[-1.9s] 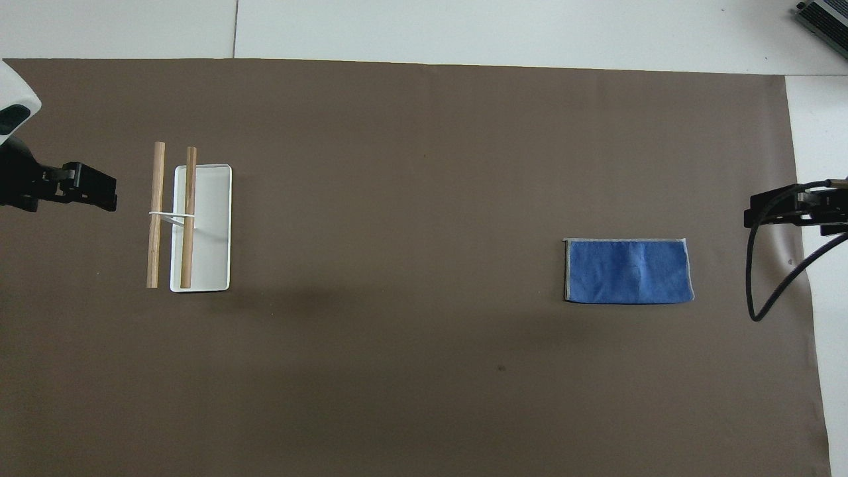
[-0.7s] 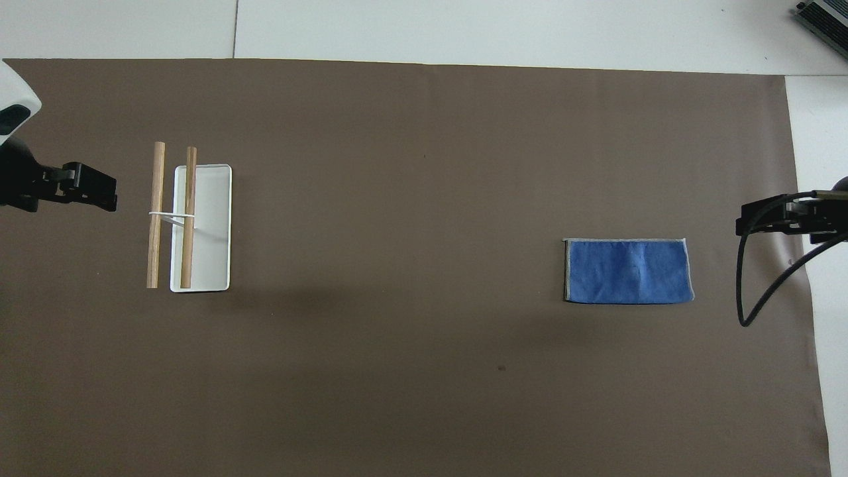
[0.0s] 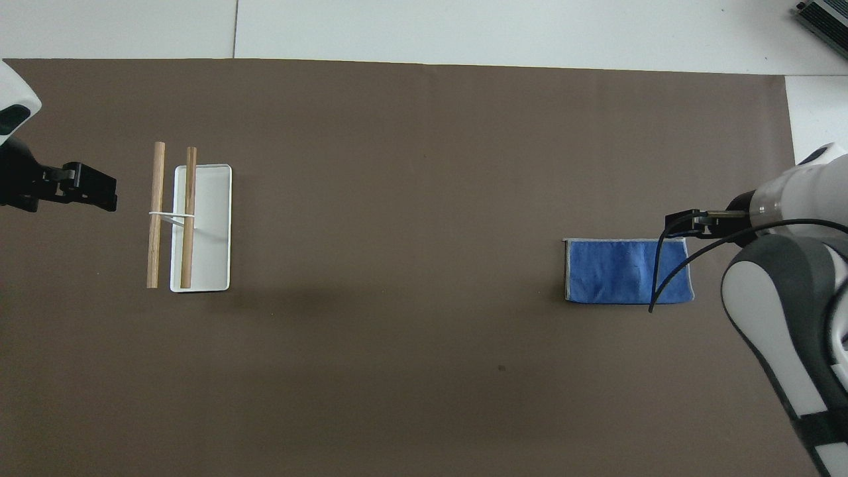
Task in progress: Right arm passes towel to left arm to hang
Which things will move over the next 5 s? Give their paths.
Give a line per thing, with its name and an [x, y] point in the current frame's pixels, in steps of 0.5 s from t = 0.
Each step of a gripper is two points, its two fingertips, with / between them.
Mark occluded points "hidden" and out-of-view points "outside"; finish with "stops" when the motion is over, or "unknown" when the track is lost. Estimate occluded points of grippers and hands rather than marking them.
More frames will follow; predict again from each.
blue towel: [628, 272] [628, 272] [628, 272] [628, 272] [626, 261] [613, 240] [592, 205] [548, 185] [503, 162] [445, 162] [407, 167]
robot's left gripper: [108, 202]/[33, 203] [108, 202]/[33, 203] [108, 202]/[33, 203] [108, 202]/[33, 203] [108, 202]/[33, 203] [108, 202]/[33, 203] [108, 202]/[33, 203] [108, 202]/[33, 203] [108, 202]/[33, 203] [114, 205]/[39, 205] [178, 173]/[125, 209]
robot's right gripper: [715, 237]/[660, 233] [663, 252]/[615, 252] [654, 263]/[609, 264] [653, 264]/[610, 266] [636, 258]/[625, 258] [627, 233]/[625, 233] [600, 184]/[598, 184] [543, 168]/[542, 166] [506, 139]/[506, 137] [457, 151]/[457, 149] [426, 158]/[426, 155]

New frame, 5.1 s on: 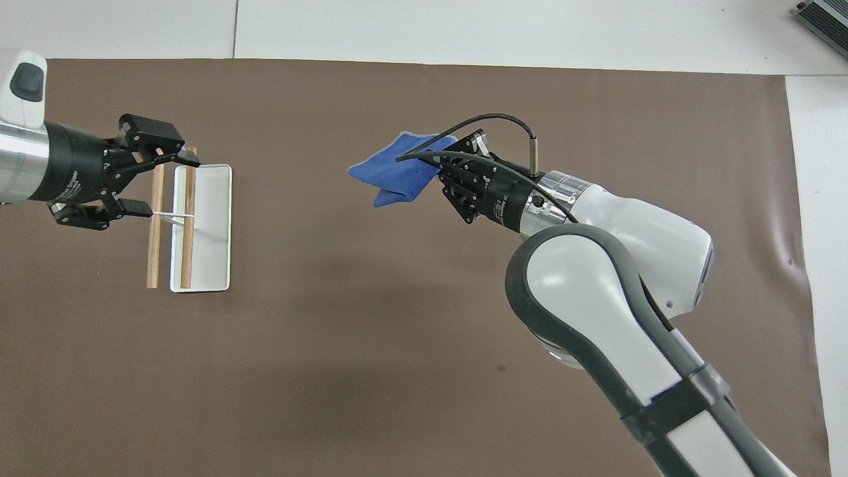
blue towel: [400, 167] [383, 171] [377, 173] [367, 177] [356, 173] [354, 178] [357, 179] [360, 185] [333, 201] [247, 177] [205, 179]
robot's left gripper: [191, 160]/[148, 206] [235, 132]/[225, 196] [286, 136]/[285, 199] [299, 132]/[300, 194] [314, 133]/[315, 193] [314, 130]/[315, 189] [322, 146]/[323, 175] [326, 161]/[326, 163] [303, 151]/[303, 153] [229, 136]/[229, 137] [155, 150]/[156, 152]
robot's right gripper: [424, 158]/[424, 156] [409, 164]/[409, 161] [396, 168]/[396, 165] [388, 170]/[389, 168] [383, 167]/[383, 165] [379, 172]/[379, 170] [373, 180]/[373, 178] [376, 180]/[376, 178] [387, 192]/[381, 170] [470, 190]/[444, 161] [542, 165]/[506, 151]

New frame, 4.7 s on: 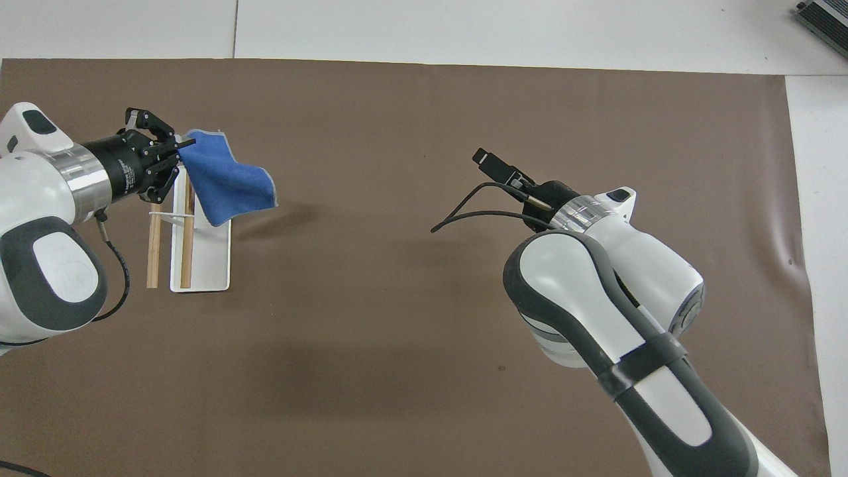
blue towel: [227, 180] [186, 178] [161, 178] [166, 179] [176, 182] stops
robot's left gripper: [188, 140]/[188, 142] [129, 147]/[130, 149] [75, 145]/[76, 147] [97, 170]/[97, 171] [111, 185]/[112, 192] [92, 165]/[103, 217] [56, 136]/[52, 197] [64, 155]/[18, 212] [66, 196]/outside [61, 215]/outside [70, 211]/outside
robot's right gripper: [509, 177]/[478, 155] [571, 158]/[531, 152] [625, 163]/[579, 170] [676, 182]/[623, 184] [742, 225]/[682, 218] [829, 245]/[759, 232] [834, 229]/[762, 217] [823, 234]/[752, 223] [831, 234]/[758, 226] stops

